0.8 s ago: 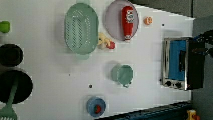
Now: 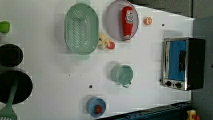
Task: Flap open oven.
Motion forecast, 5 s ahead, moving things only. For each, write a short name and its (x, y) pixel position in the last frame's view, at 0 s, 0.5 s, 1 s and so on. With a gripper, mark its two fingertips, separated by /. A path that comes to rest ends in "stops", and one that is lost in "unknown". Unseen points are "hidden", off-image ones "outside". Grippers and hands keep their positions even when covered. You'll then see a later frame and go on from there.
blue oven door with black handle: (177, 61) (177, 61) (177, 61) (177, 61) (177, 61) (177, 61) (176, 61) (175, 60) (170, 60) (162, 60) (159, 60)
robot gripper: outside outside (205, 63)/(205, 62) (195, 62)/(195, 61) (186, 63)/(186, 61) (183, 63)/(183, 62) (179, 63)/(179, 61) (176, 62)/(176, 61) (167, 62)/(167, 60) (155, 61)/(155, 60) (155, 58)/(155, 56)

